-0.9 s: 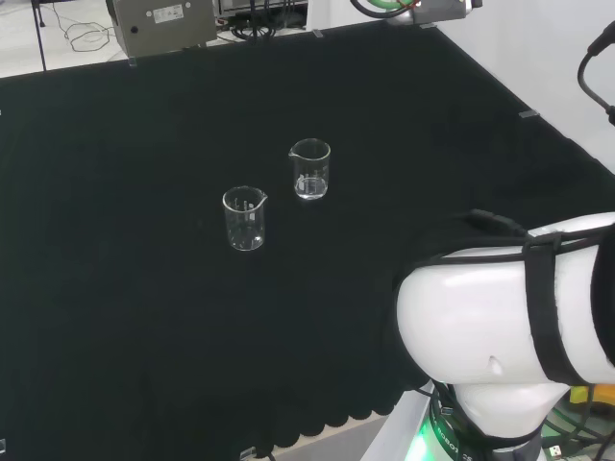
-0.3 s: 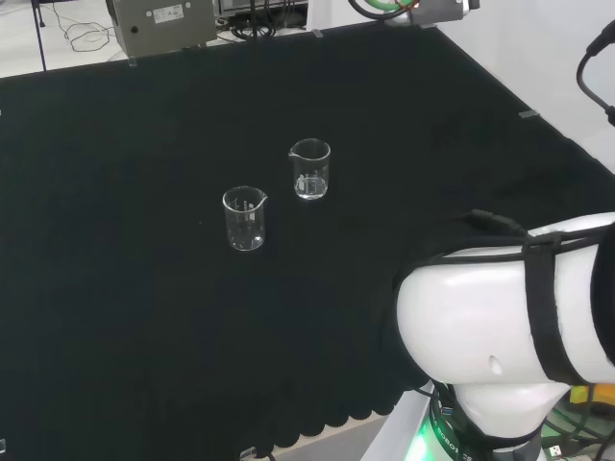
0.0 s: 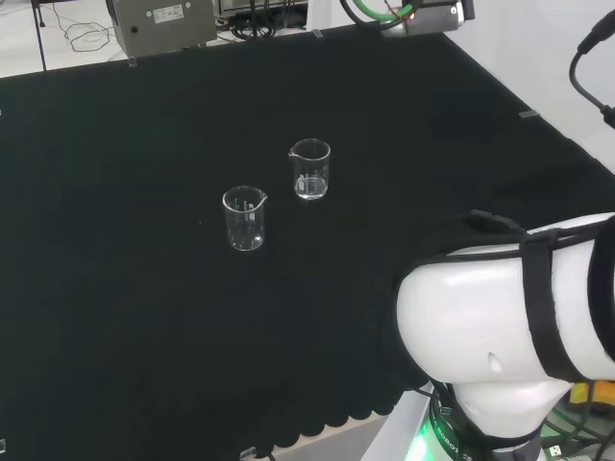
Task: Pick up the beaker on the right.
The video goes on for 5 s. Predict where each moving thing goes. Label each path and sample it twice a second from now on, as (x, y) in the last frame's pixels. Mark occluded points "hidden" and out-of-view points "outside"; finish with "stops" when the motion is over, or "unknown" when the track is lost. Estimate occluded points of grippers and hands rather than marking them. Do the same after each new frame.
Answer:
robot's hand: outside outside (332, 18) (329, 70) (328, 74) (311, 116) (311, 127) (310, 139) (309, 150) (306, 158) (300, 160)

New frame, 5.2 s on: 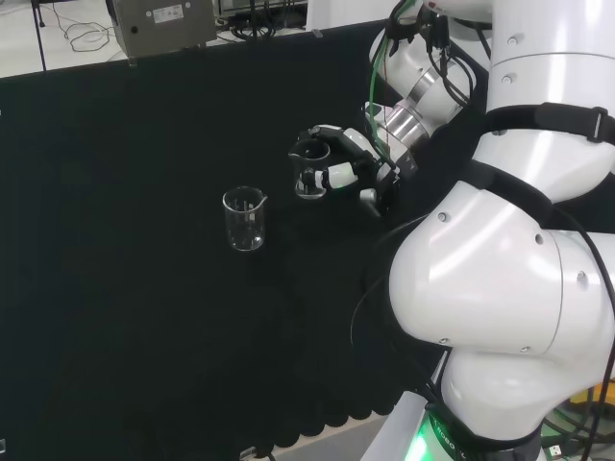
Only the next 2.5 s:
clear glass beaker with liquid: (310, 169) (313, 168) (316, 167) (315, 166) (322, 140) (324, 152)
robot's hand: (301, 159) (296, 158) (301, 162) (299, 159) (304, 137) (303, 151)

